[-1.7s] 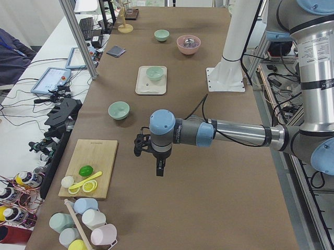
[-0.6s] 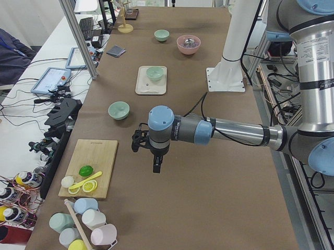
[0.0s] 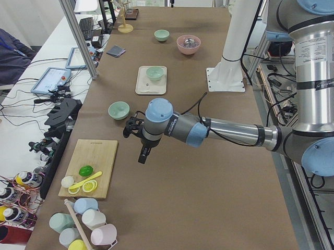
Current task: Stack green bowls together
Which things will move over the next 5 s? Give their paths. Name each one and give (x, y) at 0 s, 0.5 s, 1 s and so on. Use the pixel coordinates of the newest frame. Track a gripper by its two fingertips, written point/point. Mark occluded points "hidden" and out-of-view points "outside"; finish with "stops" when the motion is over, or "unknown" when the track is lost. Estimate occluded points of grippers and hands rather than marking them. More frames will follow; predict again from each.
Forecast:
robot's left gripper: (142, 161)/(149, 144) (124, 160)/(135, 145) (119, 153)/(130, 139) (117, 136)/(124, 123) (122, 123)/(126, 113) (121, 120)/(123, 116) (120, 120)/(121, 116) (117, 114)/(118, 111) (113, 116)/(114, 113) stops
robot's right gripper: (173, 8)/(171, 4) (168, 7)/(166, 3) (162, 9)/(160, 5) (158, 16)/(158, 12) (157, 19)/(158, 15) stops

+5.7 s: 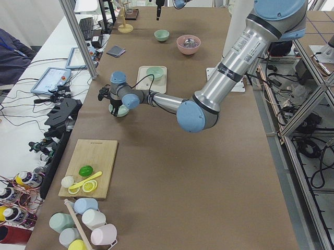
green bowl: (119, 109) (119, 105) (120, 100) (126, 89) (134, 77) (140, 74) (145, 71) (151, 67) (152, 69) (153, 70) (154, 72)
robot's left gripper: (115, 117)/(116, 115) (115, 116)/(116, 115) (116, 109)/(116, 108) (124, 92)/(125, 91) (141, 77)/(141, 76) (149, 74)/(149, 74) (150, 74)/(150, 74) (151, 73)/(151, 73) (152, 76)/(152, 75) stops

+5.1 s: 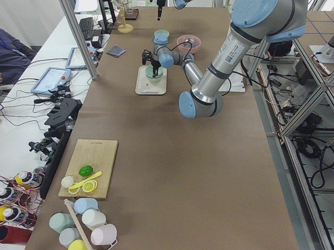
green bowl: (162, 35) (162, 35) (162, 35) (162, 35) (162, 35) (162, 35) (162, 35) (162, 35) (161, 36) (160, 37) (154, 38)
robot's left gripper: (154, 78)/(154, 77) (155, 79)/(155, 78) (155, 79)/(155, 78) (156, 78)/(156, 74) (152, 84)/(154, 74) (144, 99)/(149, 89) (141, 104)/(147, 94) (141, 105)/(146, 95) (141, 106)/(146, 95) (139, 105)/(145, 95) (129, 123)/(137, 111)
robot's right gripper: (159, 21)/(159, 16) (159, 21)/(159, 16) (159, 21)/(159, 16) (159, 21)/(159, 16) (159, 22)/(160, 17) (161, 27)/(162, 22) (164, 32)/(164, 28) (164, 33)/(164, 31) (164, 33)/(164, 31) (162, 33)/(162, 32) (153, 34)/(153, 34)

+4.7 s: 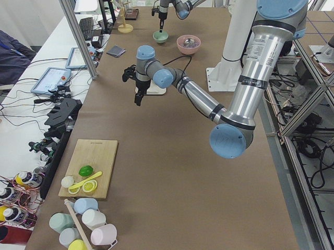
green bowl: (160, 37) (151, 38) (151, 46) (152, 53) (154, 60) (155, 67) (156, 68) stops
robot's left gripper: (137, 107)/(143, 96) (124, 141)/(134, 127) (126, 192)/(138, 174) (133, 200)/(144, 181) (136, 201)/(146, 182) stops
robot's right gripper: (159, 33)/(159, 33) (152, 34)/(152, 34) (153, 40)/(153, 40) (158, 51)/(158, 51) (159, 61)/(159, 61) (160, 64)/(161, 63) (160, 64)/(160, 64) (159, 66)/(159, 65) (159, 66)/(159, 66) (158, 66)/(159, 65) (155, 64)/(158, 59)

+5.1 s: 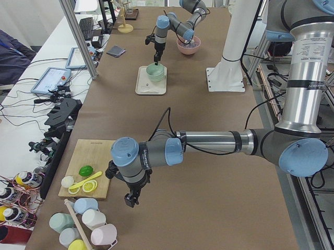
robot's left gripper: (137, 201)/(146, 181) (137, 189)/(145, 170) (141, 181)/(150, 163) (140, 179)/(150, 161) (144, 182)/(153, 164) (147, 185)/(155, 166) stops
robot's right gripper: (153, 62)/(157, 56) (149, 49)/(151, 43) (154, 33)/(154, 27) (164, 18)/(163, 12) (174, 10)/(173, 5) stops

